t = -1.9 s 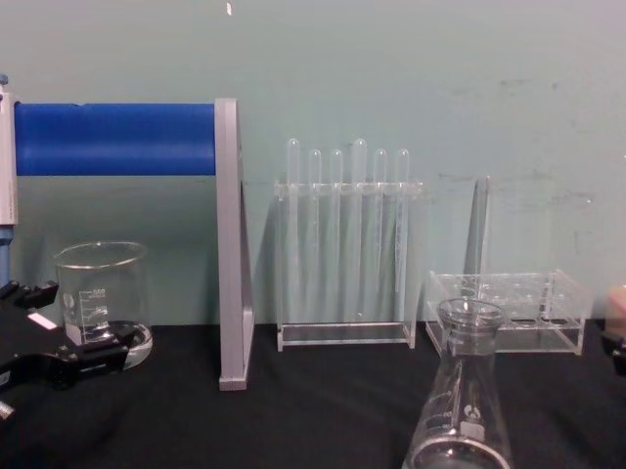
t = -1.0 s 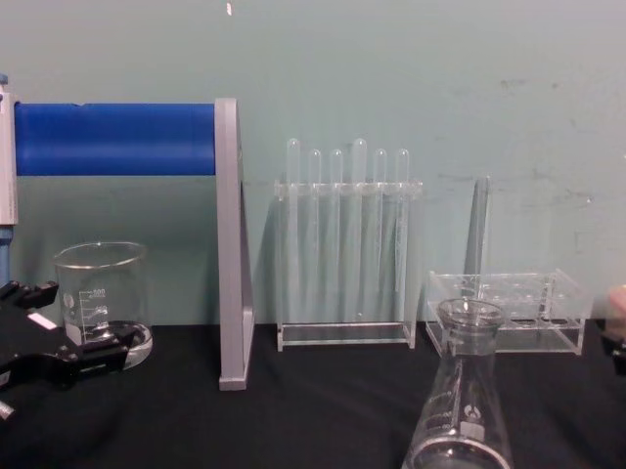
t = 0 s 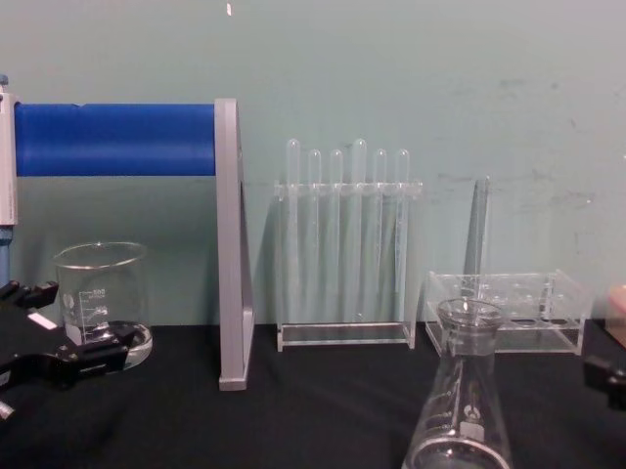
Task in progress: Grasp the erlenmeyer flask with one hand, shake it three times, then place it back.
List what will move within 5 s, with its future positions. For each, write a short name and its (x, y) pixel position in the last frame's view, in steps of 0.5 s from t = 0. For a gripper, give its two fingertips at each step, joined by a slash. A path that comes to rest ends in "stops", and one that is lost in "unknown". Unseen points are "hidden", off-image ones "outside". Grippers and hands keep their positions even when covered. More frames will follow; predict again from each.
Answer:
glass Erlenmeyer flask: (462, 412) (462, 412) (462, 412) (462, 412) (462, 412) (462, 412) (462, 412) (464, 404) (469, 384) (473, 364) (441, 361)
robot's right gripper: (588, 366)/outside (538, 377)/(599, 335) (475, 377)/(537, 334) (438, 368)/(501, 328) (422, 359)/(485, 324) (416, 349)/(480, 315) (416, 348)/(478, 315) (430, 339)/(465, 321) (433, 337)/(462, 322) (440, 287)/(470, 274) (454, 247)/(485, 236)

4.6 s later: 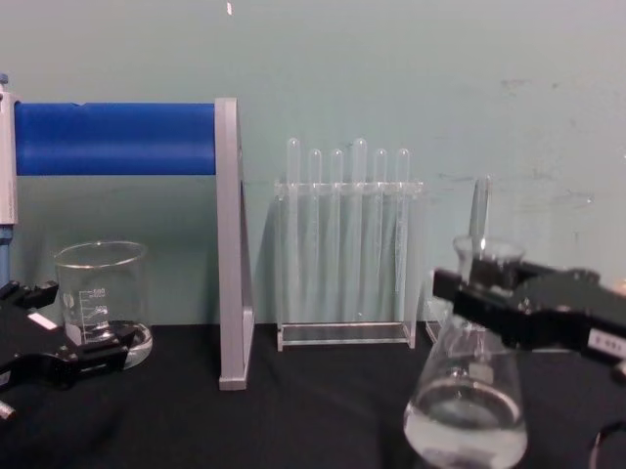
glass Erlenmeyer flask: (474, 360) (433, 362) (391, 363) (349, 365) (372, 346) (472, 301) (560, 292) (497, 315) (425, 337) (461, 322) (498, 306)
robot's right gripper: (443, 270)/(474, 257) (454, 249)/(486, 238) (397, 258)/(430, 245) (301, 281)/(338, 263) (325, 261)/(361, 246) (457, 219)/(491, 210) (548, 212)/(584, 205) (478, 229)/(512, 220) (355, 266)/(390, 251) (320, 271)/(355, 254) (433, 233)/(466, 221)

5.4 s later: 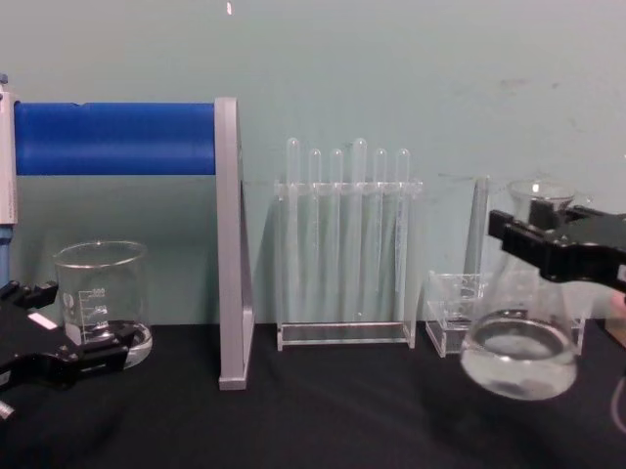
glass Erlenmeyer flask: (527, 294) (553, 290) (452, 313) (369, 348) (385, 339) (419, 326) (479, 306) (515, 294) (464, 312) (448, 321) (440, 342)
robot's right gripper: (499, 217)/(532, 207) (523, 214)/(558, 206) (422, 230)/(456, 220) (328, 261)/(363, 247) (312, 264)/(346, 248) (411, 232)/(444, 221) (499, 211)/(532, 202) (487, 217)/(520, 208) (426, 233)/(459, 222) (415, 238)/(447, 227) (412, 260)/(444, 248)

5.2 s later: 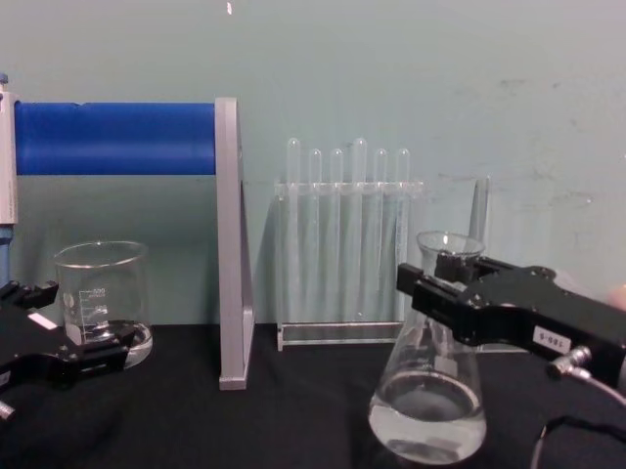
glass Erlenmeyer flask: (436, 352) (420, 379) (419, 394) (418, 402) (418, 408) stops
robot's right gripper: (405, 271)/(437, 259) (387, 299)/(419, 286) (385, 314)/(416, 300) (384, 324)/(415, 309) (385, 332)/(416, 318) (385, 335)/(415, 320) (373, 339)/(426, 314) (366, 344)/(434, 311) (394, 365)/(460, 333) (460, 371)/(523, 335) (524, 319)/(594, 292)

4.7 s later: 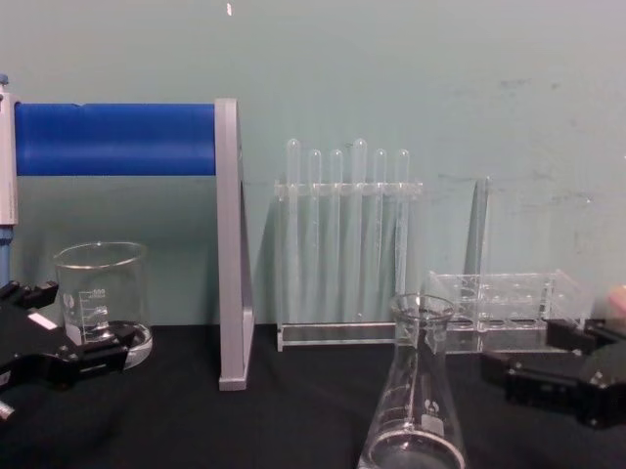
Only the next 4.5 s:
robot's right gripper: (487, 358)/(552, 326) (535, 307)/(608, 278) (528, 322)/(599, 280) stops

